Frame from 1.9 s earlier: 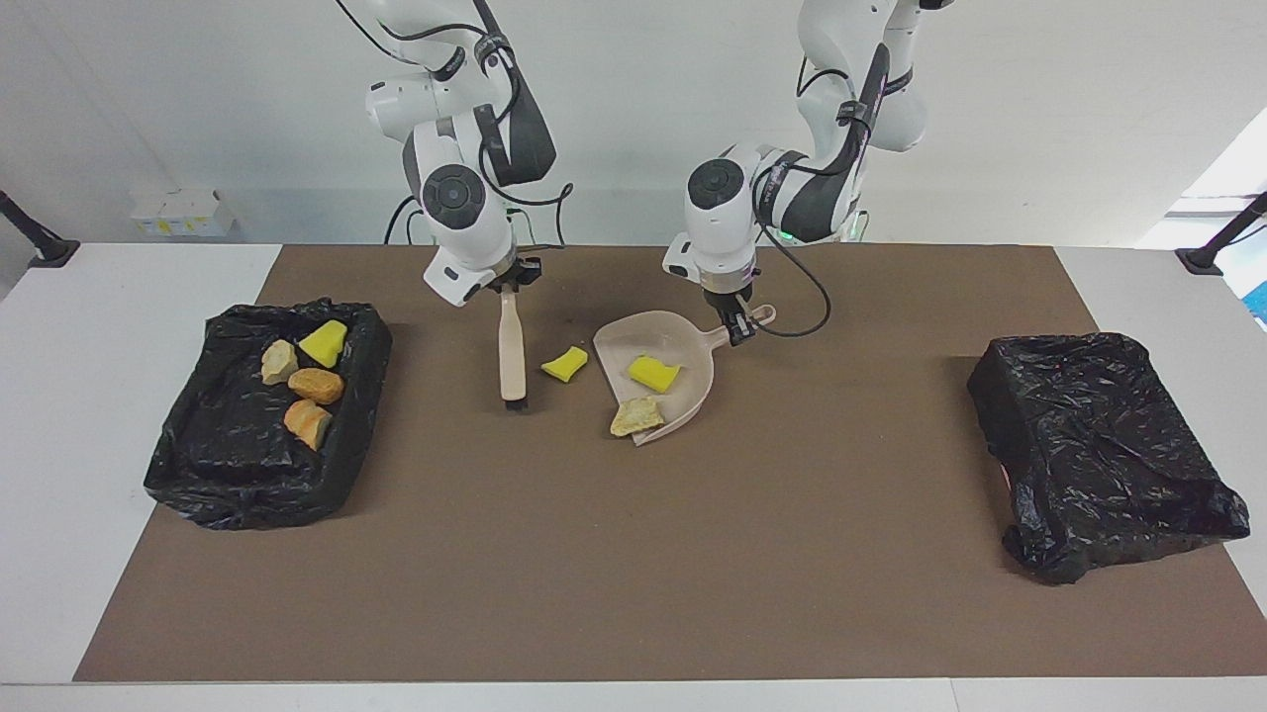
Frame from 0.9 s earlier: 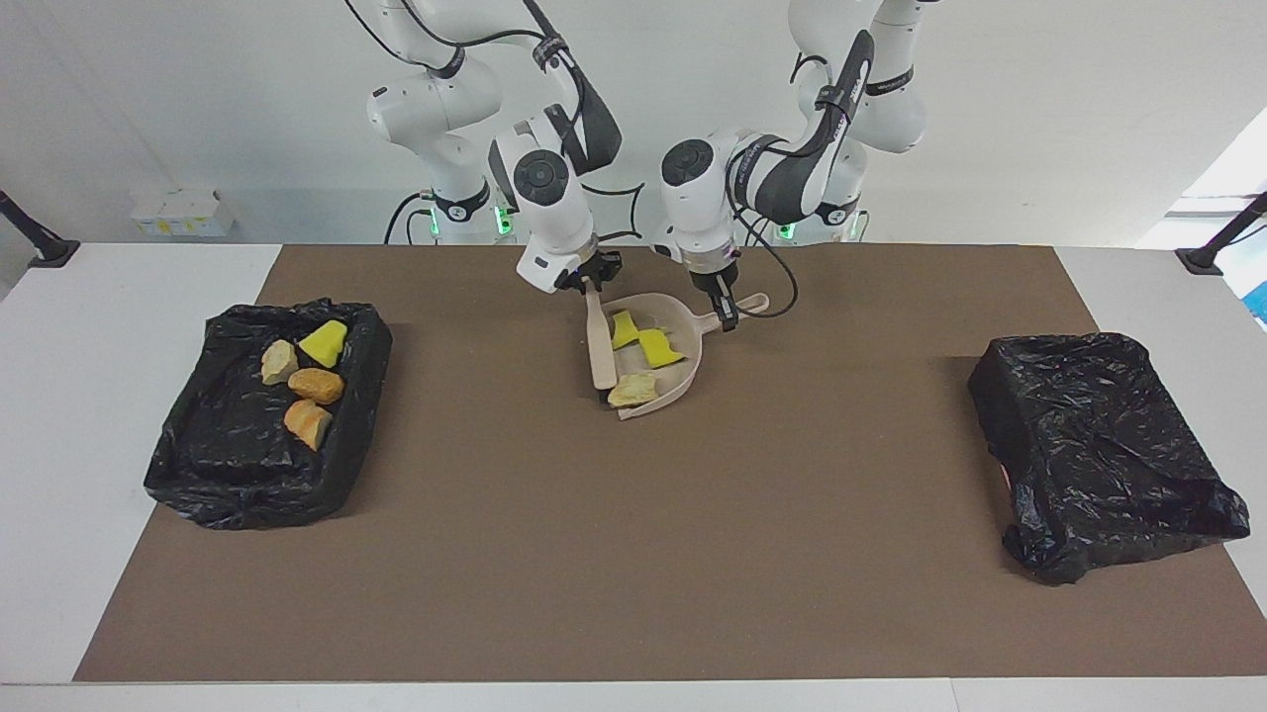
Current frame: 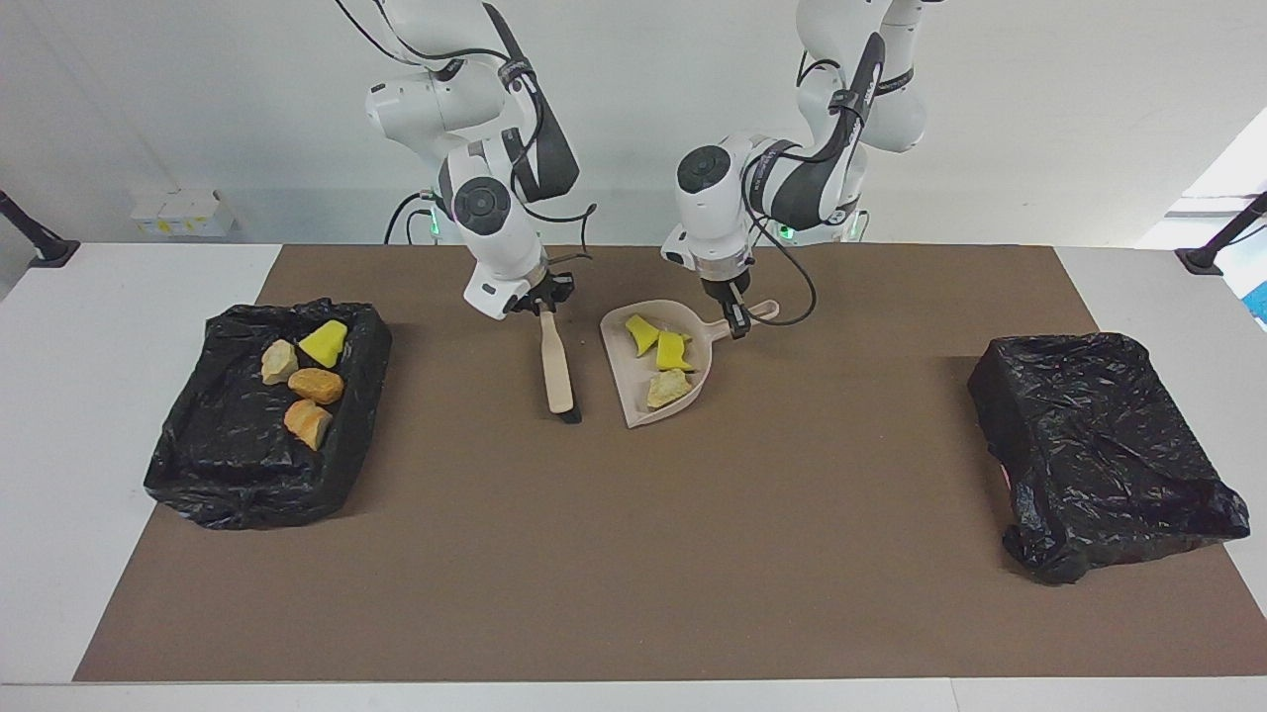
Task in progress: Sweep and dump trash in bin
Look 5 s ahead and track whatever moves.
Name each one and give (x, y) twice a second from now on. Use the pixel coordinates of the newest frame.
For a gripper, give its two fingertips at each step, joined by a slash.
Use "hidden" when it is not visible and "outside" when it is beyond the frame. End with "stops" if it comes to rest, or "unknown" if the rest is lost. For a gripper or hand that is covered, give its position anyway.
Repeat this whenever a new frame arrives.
beige hand brush: (556, 366) (562, 365) (634, 333) (675, 322) stops
beige dustpan: (661, 356) (713, 383) (809, 392) (939, 382) (1082, 387) (1160, 390) (1190, 389) (1204, 382) (1215, 367) (1205, 358) (1181, 360)
yellow sponge piece: (641, 332) (687, 357) (778, 364) (903, 354) (1034, 355) (1106, 359) (1131, 361) (1134, 358) (1126, 357) (1098, 386) (1106, 389)
yellow sponge piece: (673, 352) (723, 375) (821, 382) (951, 374) (1087, 376) (1160, 377) (1177, 376) (1171, 375) (1166, 376) (1116, 415) (1134, 421)
pale bread-like chunk: (667, 388) (728, 416) (831, 426) (967, 418) (1111, 422) (1182, 424) (1173, 444) (1130, 495) stops
robot's left gripper: (732, 325)/(738, 337) (785, 344)/(793, 357) (886, 348)/(897, 361) (1027, 335)/(1042, 348) (1193, 338)/(1212, 353) outside outside outside outside outside outside
robot's right gripper: (539, 312)/(553, 309) (544, 312)/(557, 310) (620, 280)/(634, 279) (663, 278)/(676, 278) (655, 276)/(697, 275) (575, 268)/(632, 265) (485, 280)/(546, 270) (374, 296)/(440, 282) (280, 278)/(349, 267) (306, 257)/(376, 255) (308, 257)/(378, 255)

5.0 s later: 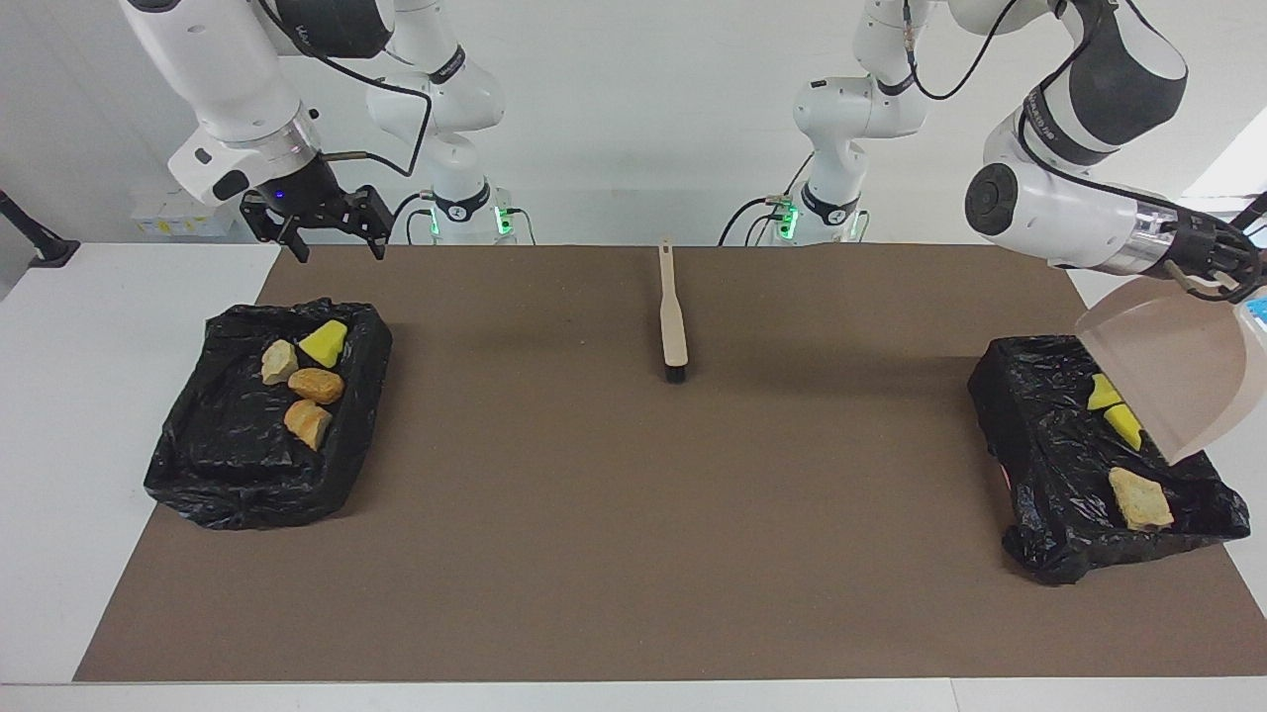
beige dustpan: (1180, 360) (1029, 376) (901, 395) (807, 433) (760, 454) (721, 479) (684, 510) (672, 505) stops
robot's left gripper: (1265, 261)/outside (1116, 304)/(1130, 321) (973, 323)/(989, 337) (839, 352)/(858, 359) (753, 367)/(772, 369) (713, 395)/(732, 395) (668, 426)/(687, 426) (659, 423)/(678, 423) (656, 421)/(680, 422) (648, 418)/(694, 418) (708, 388)/(768, 388)

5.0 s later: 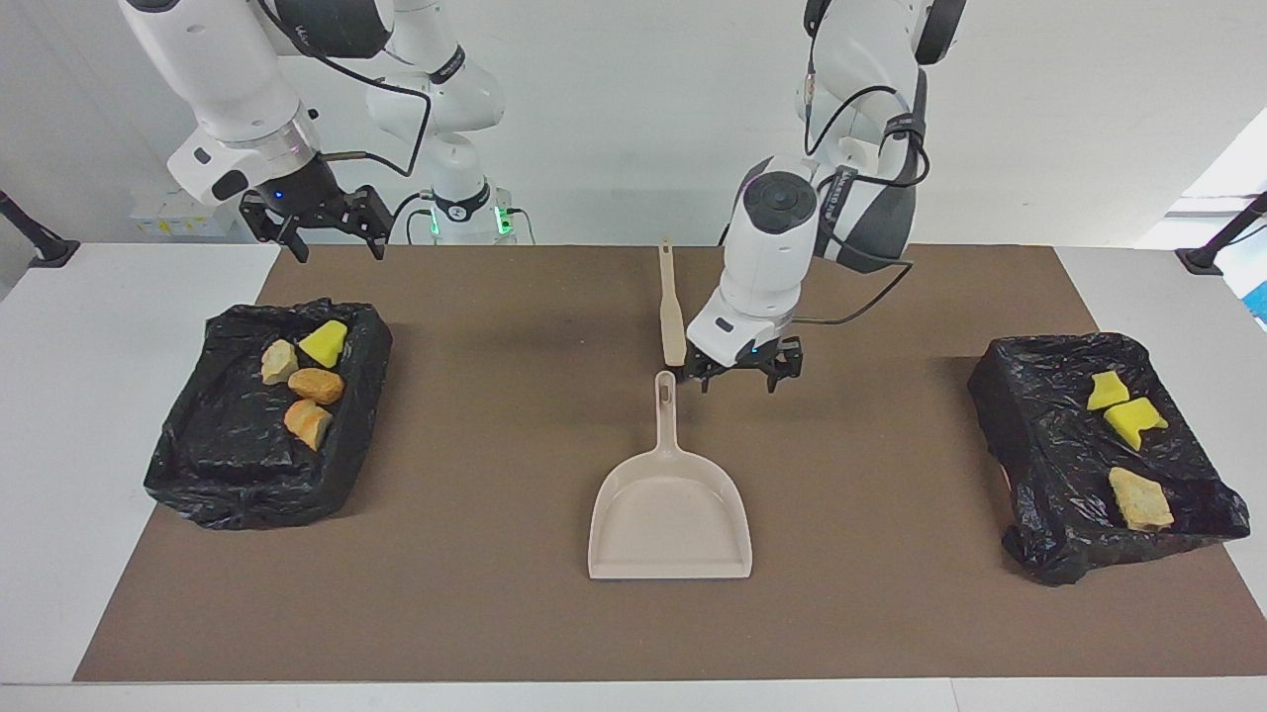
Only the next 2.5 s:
robot's left gripper: (710, 387)/(771, 387) (809, 323)/(875, 325) (871, 295)/(938, 297) (963, 250)/(1037, 255) (970, 246)/(1047, 252) (967, 239)/(1042, 246)

